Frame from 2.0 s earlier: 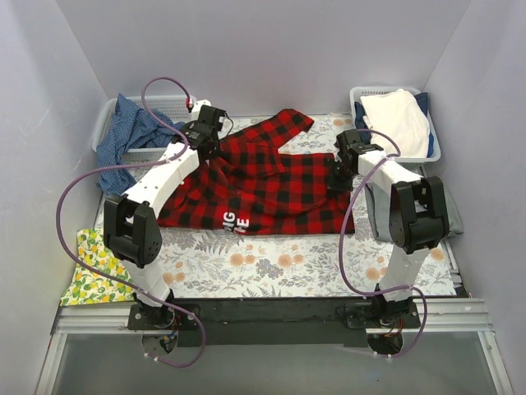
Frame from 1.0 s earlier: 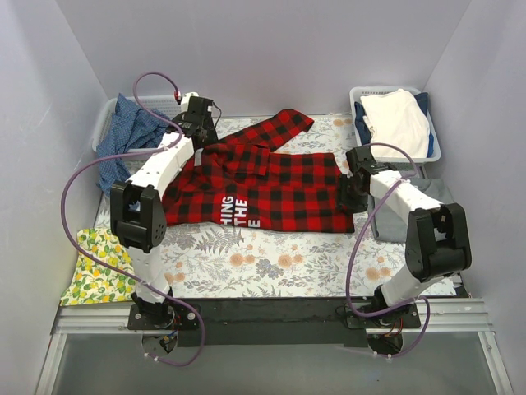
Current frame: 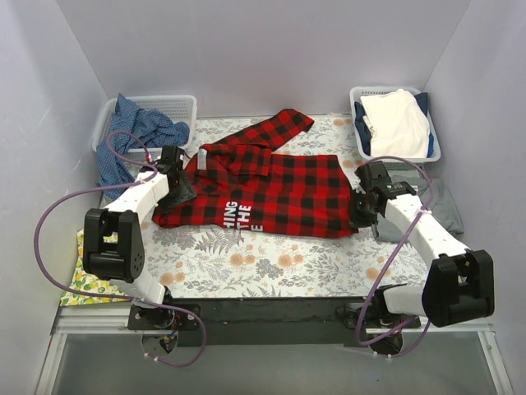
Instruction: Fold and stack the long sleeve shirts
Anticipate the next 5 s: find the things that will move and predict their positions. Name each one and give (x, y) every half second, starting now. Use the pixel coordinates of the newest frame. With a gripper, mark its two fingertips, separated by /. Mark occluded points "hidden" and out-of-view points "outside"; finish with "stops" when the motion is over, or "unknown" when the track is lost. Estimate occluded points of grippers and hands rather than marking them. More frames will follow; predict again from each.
red and black plaid shirt: (263, 187) (265, 193) (265, 196) (264, 204) stops
robot's left gripper: (172, 209)/(189, 201) (179, 218)/(185, 214) (180, 216)/(181, 215) (168, 225)/(179, 219) (170, 214)/(189, 202) (201, 178)/(220, 169) (198, 179)/(218, 170) (194, 180)/(215, 171) (190, 172)/(211, 163) (192, 170)/(212, 160) (192, 176)/(212, 166)
robot's right gripper: (350, 226)/(350, 226) (352, 251)/(352, 251) (354, 254)/(354, 254) (358, 265)/(358, 265) (364, 235)/(375, 238) (319, 184)/(331, 185) (270, 168)/(282, 167) (266, 163)/(266, 163) (276, 158)/(276, 158) (299, 188)/(299, 188) (318, 215)/(318, 215)

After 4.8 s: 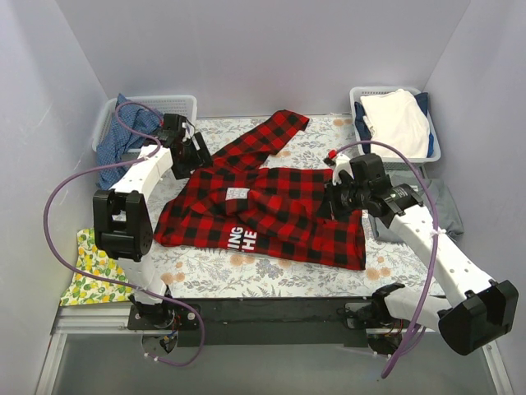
robot's left gripper: (192, 175)/(212, 165) (196, 193)/(215, 183) (197, 200)/(215, 190) (196, 205)/(215, 193) (200, 207)/(215, 195) (207, 201)/(208, 200) (204, 209)/(205, 208) (198, 200)/(199, 199) (199, 193)/(201, 191) (187, 192)/(200, 180) (214, 200)/(227, 192)
robot's right gripper: (317, 213)/(317, 213) (323, 225)/(323, 225) (325, 234)/(325, 234) (326, 239)/(326, 239) (327, 238)/(327, 238) (327, 191)/(327, 191) (320, 158)/(320, 158) (302, 126)/(302, 126) (290, 97)/(290, 97) (278, 104)/(278, 104) (270, 107)/(270, 107)

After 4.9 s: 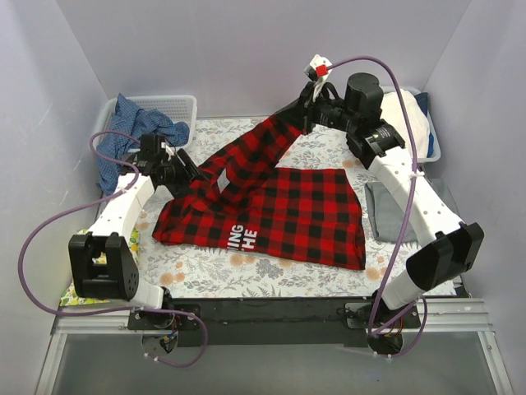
robot's left gripper: (196, 191)/(208, 179) (226, 206)/(239, 199) (229, 204)/(242, 196) (213, 199)/(230, 189) (201, 190)/(220, 178) (207, 187)/(226, 175) (212, 193)/(230, 183) (212, 196)/(231, 187) (211, 197)/(230, 188) (205, 196)/(224, 187) (200, 198)/(219, 188)
robot's right gripper: (275, 113)/(275, 113) (266, 96)/(266, 96) (277, 110)/(277, 110) (284, 152)/(284, 152) (301, 197)/(301, 197) (304, 244)/(304, 244) (308, 256)/(322, 249) (310, 267)/(322, 265) (309, 274)/(323, 272) (314, 266)/(314, 266) (325, 230)/(325, 230)

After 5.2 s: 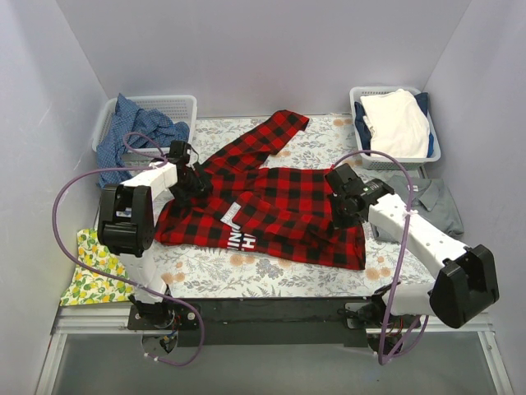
red and black plaid shirt: (264, 207) (263, 207) (263, 207) (263, 207) (263, 207) (263, 207) (263, 207) (263, 207) (263, 207) (263, 211) (262, 223)
robot's left gripper: (193, 205)/(210, 193) (186, 195)/(204, 183) (186, 201)/(204, 188) (187, 203)/(205, 190) (187, 203)/(205, 190) (187, 203)/(205, 191) (186, 206)/(205, 194) (182, 206)/(201, 194) (191, 204)/(209, 193) (190, 228)/(207, 214) (176, 209)/(196, 193)
robot's right gripper: (340, 227)/(340, 227) (332, 221)/(353, 220) (313, 234)/(325, 231) (314, 246)/(321, 243) (316, 241)/(326, 238) (316, 247)/(316, 247) (324, 250)/(324, 250) (326, 250)/(339, 246) (307, 240)/(319, 237) (308, 250)/(319, 248) (317, 249)/(329, 246)

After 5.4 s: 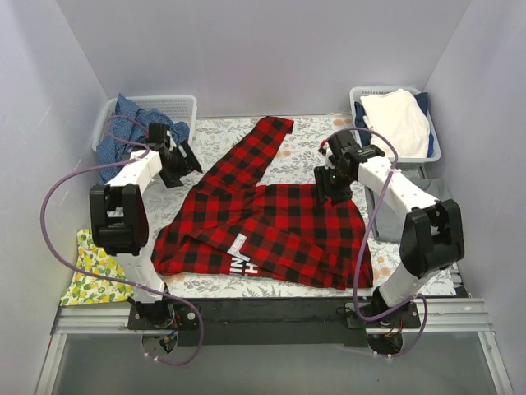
red and black plaid shirt: (263, 225) (263, 225) (263, 224) (264, 222) (265, 218) (265, 209) (263, 209) (260, 214) (258, 218) stops
robot's left gripper: (183, 183)/(202, 172) (190, 188)/(209, 179) (195, 186)/(203, 184) (197, 185)/(198, 185) (198, 182)/(200, 181) (197, 162)/(199, 162) (188, 160)/(190, 159) (188, 170)/(189, 169) (185, 190)/(186, 189) (173, 202)/(184, 197) (183, 182)/(197, 175)
robot's right gripper: (318, 205)/(331, 204) (327, 187)/(339, 188) (330, 190)/(344, 191) (332, 184)/(347, 185) (338, 179)/(338, 179) (341, 171)/(341, 171) (340, 172)/(340, 172) (342, 189)/(342, 189) (343, 212)/(343, 212) (341, 224)/(348, 225) (331, 209)/(337, 210)

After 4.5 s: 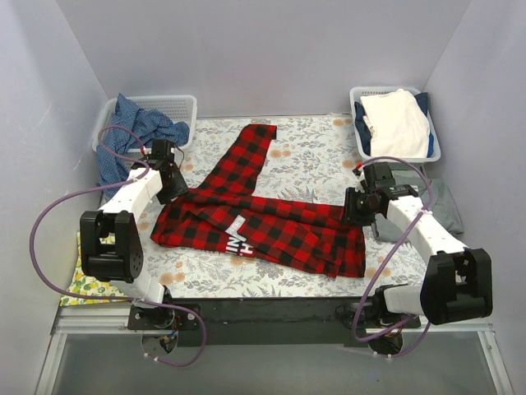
robot's left gripper: (171, 200)/(183, 195) (187, 182)/(200, 174) (197, 180)/(212, 173) (225, 161)/(241, 155) (216, 187)/(234, 181) (209, 211)/(227, 204) (208, 222)/(227, 215) (209, 218)/(228, 211) (190, 186)/(212, 176) (174, 173)/(193, 159) (175, 175)/(193, 161)
robot's right gripper: (341, 223)/(348, 224) (326, 211)/(332, 212) (320, 234)/(323, 234) (310, 185)/(317, 185) (274, 148)/(287, 149) (259, 137)/(271, 137) (255, 135)/(267, 135) (250, 144)/(250, 144) (247, 112)/(247, 112) (248, 122)/(248, 122) (233, 202)/(233, 202)

